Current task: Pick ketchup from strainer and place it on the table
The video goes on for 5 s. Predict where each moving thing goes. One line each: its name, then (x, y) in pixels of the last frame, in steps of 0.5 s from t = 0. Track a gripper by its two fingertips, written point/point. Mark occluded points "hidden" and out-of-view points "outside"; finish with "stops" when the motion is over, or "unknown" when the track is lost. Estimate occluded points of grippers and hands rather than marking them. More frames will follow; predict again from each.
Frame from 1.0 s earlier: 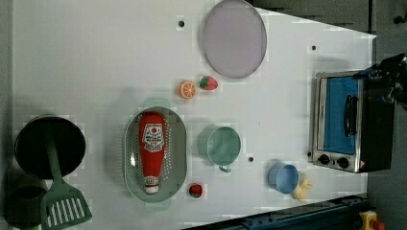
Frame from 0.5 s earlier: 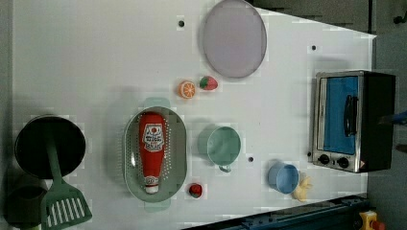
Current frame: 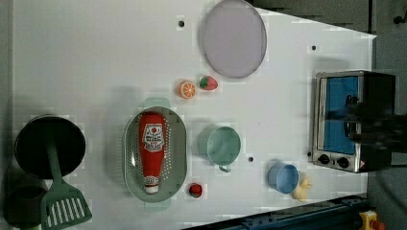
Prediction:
red ketchup bottle: (152, 149) (152, 149) (152, 149) (152, 149) (152, 149) (152, 152) (153, 156) (176, 161) (235, 132) (296, 102) (331, 96)
robot gripper: (326, 116)/(350, 137) (235, 135)/(250, 148) (175, 147)/(185, 153) (160, 149)/(175, 153) (146, 150)/(164, 152) (139, 151)/(159, 152) (140, 152)/(160, 154) (161, 156)/(181, 159) (220, 127)/(241, 129) (281, 97)/(303, 97) (318, 90)/(340, 89)

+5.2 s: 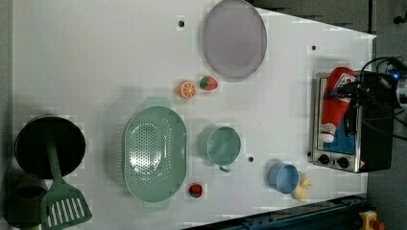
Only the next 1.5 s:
red ketchup bottle: (336, 101) (304, 110) (274, 117) (262, 125)
robot gripper: (326, 95)/(347, 94) (293, 106)/(313, 104) (264, 113)/(283, 111) (262, 113)/(281, 117)

